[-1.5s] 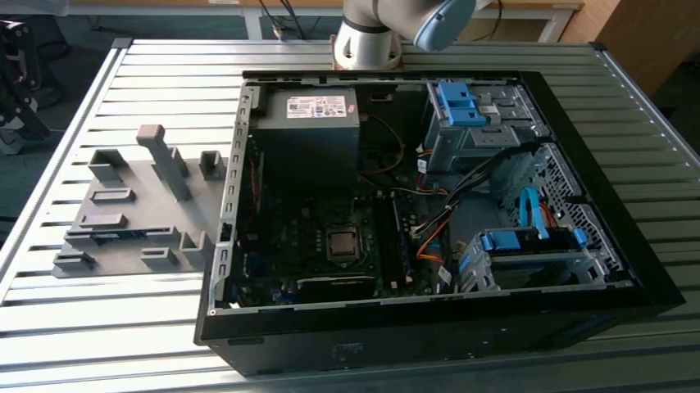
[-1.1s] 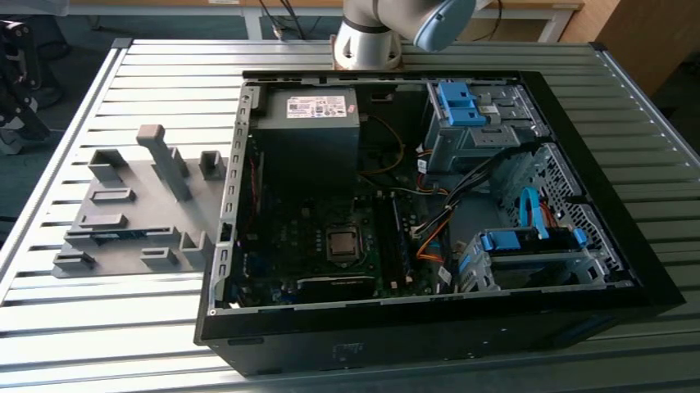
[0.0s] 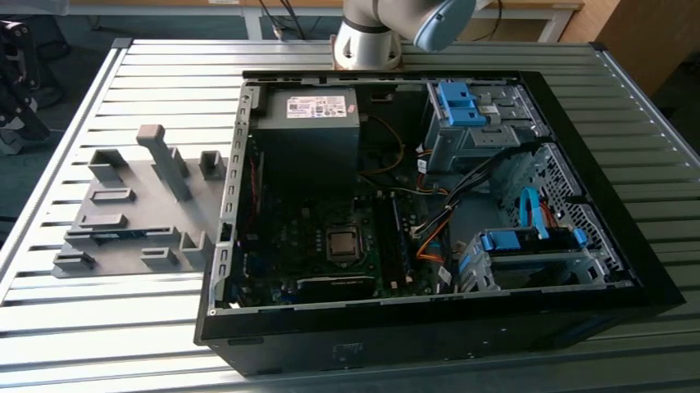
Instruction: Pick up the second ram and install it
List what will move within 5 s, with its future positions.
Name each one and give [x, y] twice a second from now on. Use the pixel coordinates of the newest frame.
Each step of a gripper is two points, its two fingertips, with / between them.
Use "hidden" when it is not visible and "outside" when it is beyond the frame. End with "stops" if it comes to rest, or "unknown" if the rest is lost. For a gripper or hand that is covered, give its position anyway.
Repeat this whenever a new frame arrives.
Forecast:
gripper: [42, 139]/[42, 139] [42, 139]/[42, 139] [43, 139]/[42, 139] [44, 140]/[43, 141] [47, 140]/[44, 145] [50, 143]/[46, 148] [52, 145]/[49, 150] stops

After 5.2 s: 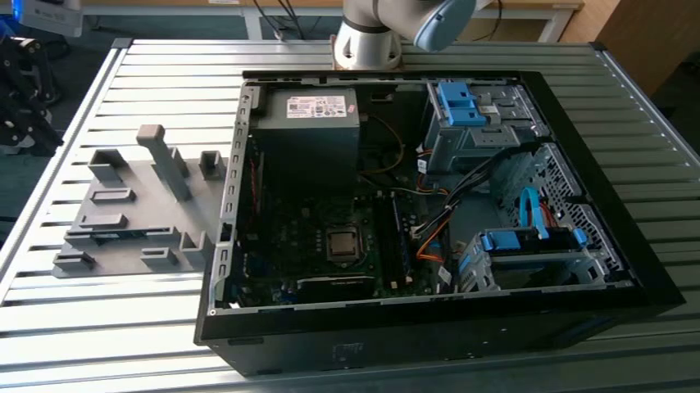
gripper: [55, 148]/[51, 154] [57, 147]/[50, 157] [58, 147]/[51, 158] [59, 148]/[52, 159] [61, 151]/[54, 161] [61, 151]/[55, 161] [62, 152]/[55, 162] [63, 155]/[56, 165] [64, 157]/[58, 168] stops

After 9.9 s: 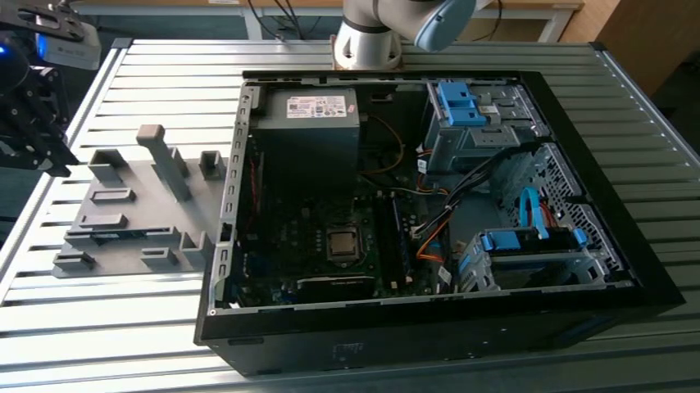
gripper: [71, 165]/[65, 175] [72, 166]/[66, 176] [73, 168]/[67, 178] [74, 170]/[69, 181] [76, 174]/[70, 184] [78, 177]/[72, 187] [79, 178]/[73, 188] stops

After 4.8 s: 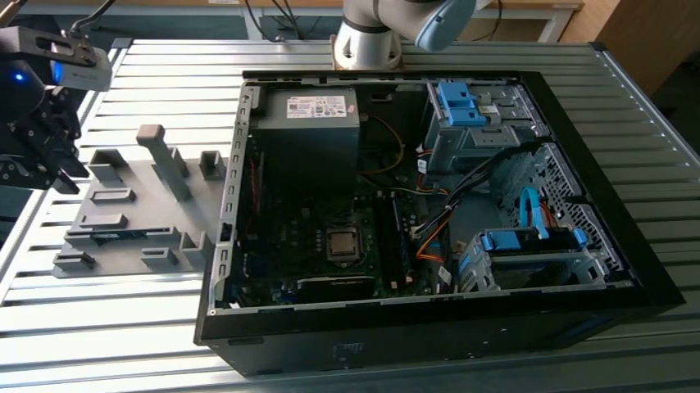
gripper: [82, 177]/[74, 193] [83, 180]/[75, 195] [85, 184]/[77, 199] [86, 185]/[78, 200] [87, 186]/[79, 202] [89, 188]/[81, 203] stops

